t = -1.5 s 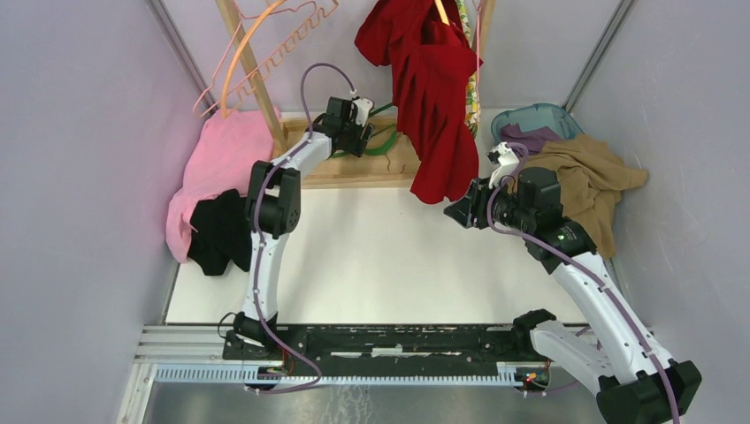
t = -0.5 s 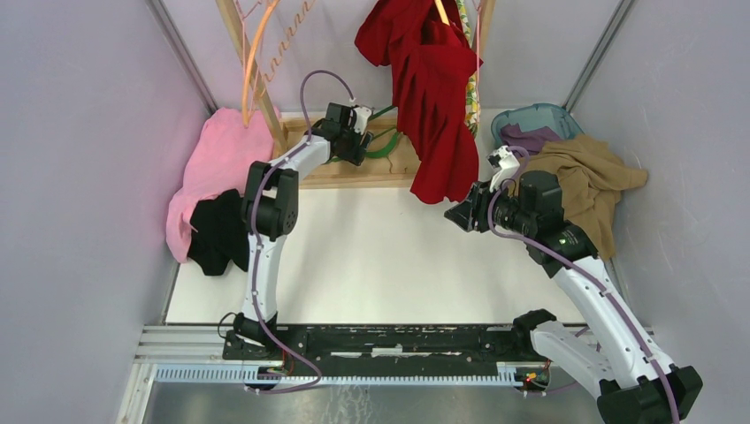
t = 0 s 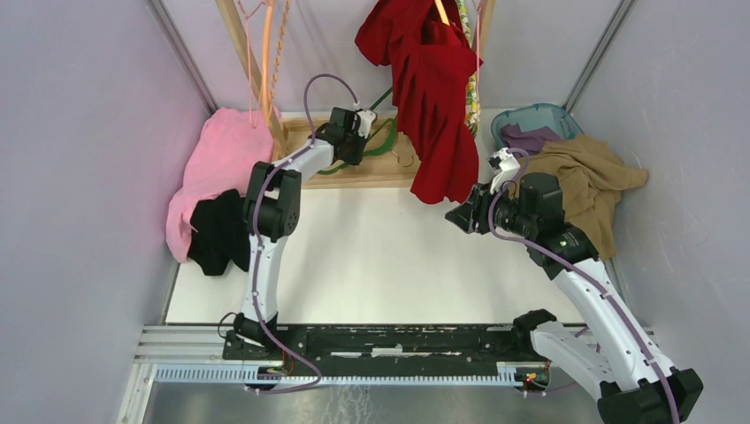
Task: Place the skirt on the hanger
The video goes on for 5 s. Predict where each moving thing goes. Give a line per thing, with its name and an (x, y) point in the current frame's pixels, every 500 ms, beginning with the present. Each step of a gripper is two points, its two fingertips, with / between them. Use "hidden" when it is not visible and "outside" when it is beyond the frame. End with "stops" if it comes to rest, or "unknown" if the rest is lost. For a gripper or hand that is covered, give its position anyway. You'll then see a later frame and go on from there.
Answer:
green hanger: (366, 138) (349, 130) (332, 122) (330, 159) (337, 178) (342, 191) stops
robot's left gripper: (356, 158)/(359, 159) (341, 142)/(345, 144) (336, 133)/(338, 134) (337, 176)/(340, 176) (332, 154)/(335, 153) (330, 172)/(334, 171) (333, 205)/(337, 204) (324, 221)/(329, 220) (319, 223)/(324, 223) (318, 218)/(323, 217) (319, 216)/(324, 215)
robot's right gripper: (447, 214)/(456, 211) (449, 215)/(458, 211) (451, 219)/(461, 215) (453, 221)/(463, 217) (454, 225)/(464, 221) (444, 229)/(453, 226) (392, 261)/(401, 258) (338, 252)/(347, 250) (325, 243)/(335, 243) (324, 232)/(333, 233) (332, 231)/(332, 231)

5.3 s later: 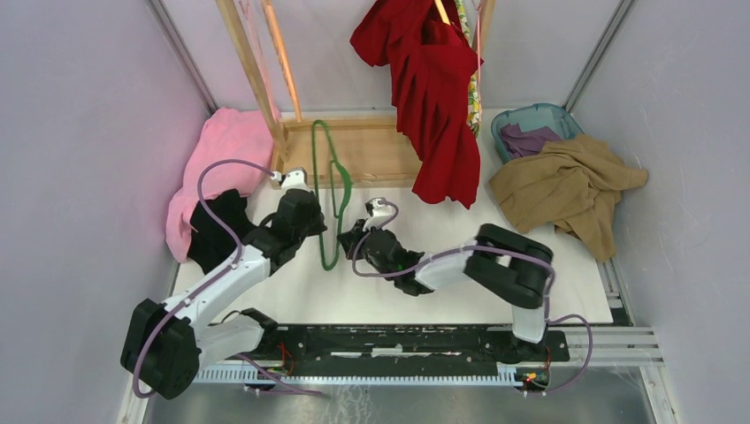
green hanger: (330, 193) (348, 202) (385, 187) (403, 195) (403, 212) (402, 216) (402, 216) (402, 216) (401, 211) (403, 212) (402, 166)
robot's left gripper: (316, 216)/(321, 215) (313, 210)/(319, 209) (313, 209)/(318, 208) (314, 211)/(319, 209) (328, 216)/(334, 215) (334, 228)/(340, 228) (330, 225)/(335, 224) (322, 225)/(335, 224) (319, 226)/(333, 225) (316, 222)/(331, 221) (303, 208)/(318, 205)
robot's right gripper: (340, 234)/(340, 234) (373, 222)/(373, 222) (409, 191)/(409, 191) (423, 166)/(423, 166) (410, 212)/(413, 211) (399, 249)/(407, 243) (394, 246)/(402, 240) (399, 248)/(408, 242) (398, 247)/(405, 243) (400, 242)/(400, 242) (399, 190)/(399, 190)

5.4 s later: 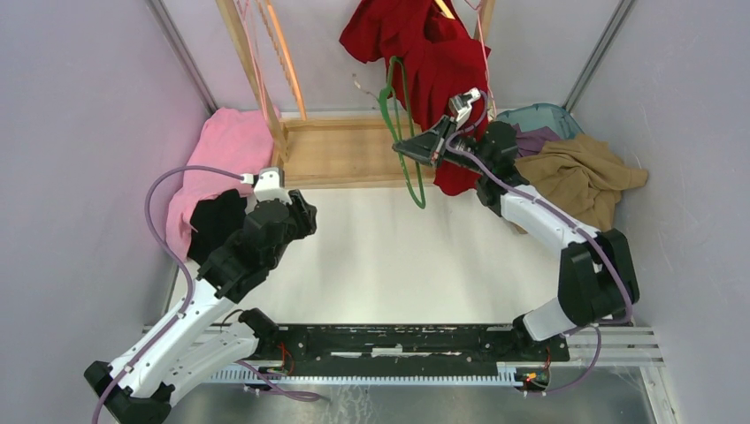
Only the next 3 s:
green hanger: (401, 126) (380, 103) (341, 81) (326, 66) (324, 56) (322, 45) (325, 42)
red ruffled skirt: (427, 76) (412, 80) (421, 86) (425, 85) (423, 80) stops
robot's right gripper: (395, 147)/(395, 147) (378, 118)/(378, 118) (340, 93)/(340, 93) (317, 62)/(317, 62) (323, 53)/(323, 53) (336, 85)/(328, 103) (348, 156)/(354, 170)

